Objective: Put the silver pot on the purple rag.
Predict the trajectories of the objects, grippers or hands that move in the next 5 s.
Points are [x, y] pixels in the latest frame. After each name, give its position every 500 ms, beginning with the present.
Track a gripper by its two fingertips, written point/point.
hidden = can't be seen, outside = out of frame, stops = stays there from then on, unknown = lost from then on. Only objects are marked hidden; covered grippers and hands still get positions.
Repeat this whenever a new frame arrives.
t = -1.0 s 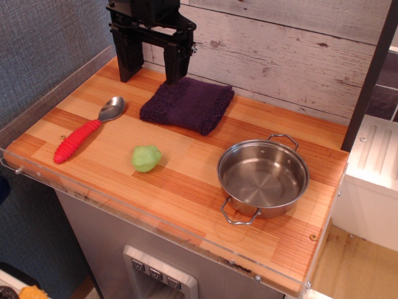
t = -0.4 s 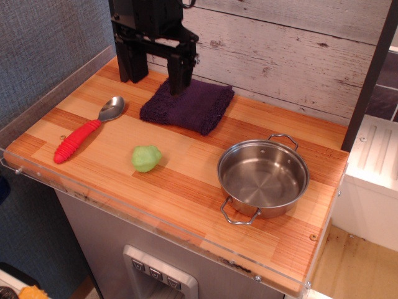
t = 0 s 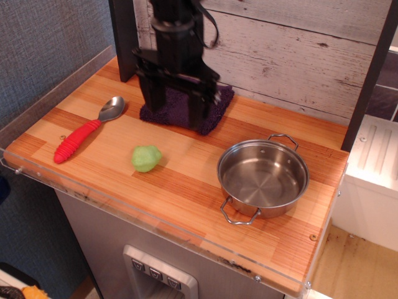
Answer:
silver pot: [262, 179] [262, 179] [262, 179] [261, 179] [260, 184] [259, 176] [212, 111] [165, 80] [178, 89] [179, 91] [181, 93]
black robot gripper: [154, 112]/[196, 128] [166, 128]/[208, 146] [178, 145]/[220, 164] [188, 167]/[229, 186] [205, 177]/[224, 187] [212, 171]/[221, 178] [172, 117]/[181, 121] [130, 90]/[137, 87] [142, 98]/[149, 97] [133, 88]/[152, 89] [124, 78]/[155, 81]

